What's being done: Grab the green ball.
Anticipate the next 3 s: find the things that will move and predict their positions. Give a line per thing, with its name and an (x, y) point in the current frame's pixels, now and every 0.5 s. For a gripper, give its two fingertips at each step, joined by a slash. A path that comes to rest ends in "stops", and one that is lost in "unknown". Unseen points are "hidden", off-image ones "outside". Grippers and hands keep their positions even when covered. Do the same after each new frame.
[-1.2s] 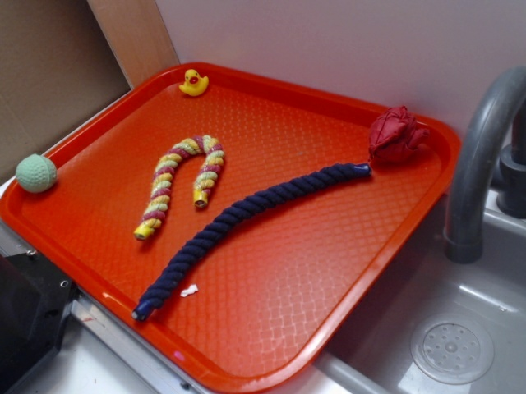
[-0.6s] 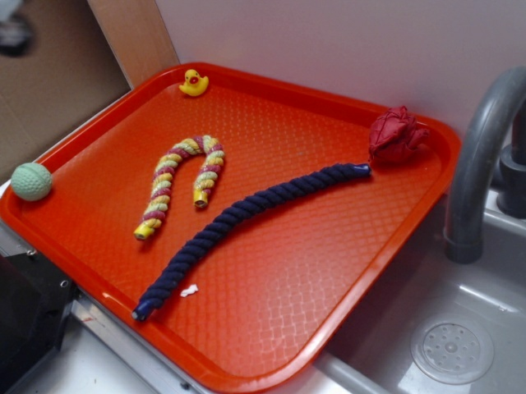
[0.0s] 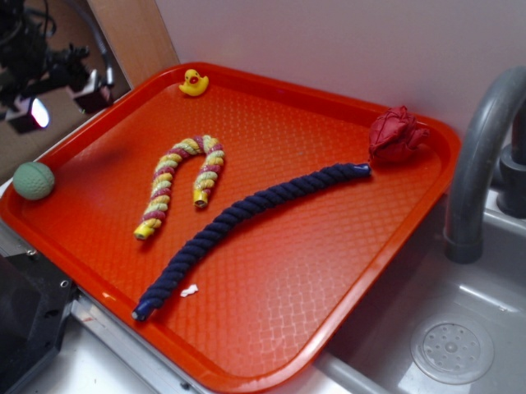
green ball: (34, 181) (23, 192) (24, 193) (29, 174) (38, 142) (47, 110) (53, 90)
robot's right gripper: (39, 120)/(91, 105) (2, 146)/(61, 123) outside/(46, 144) (6, 178)/(52, 169) (17, 185)/(47, 178) (37, 127)/(62, 120) (65, 30)/(87, 25)

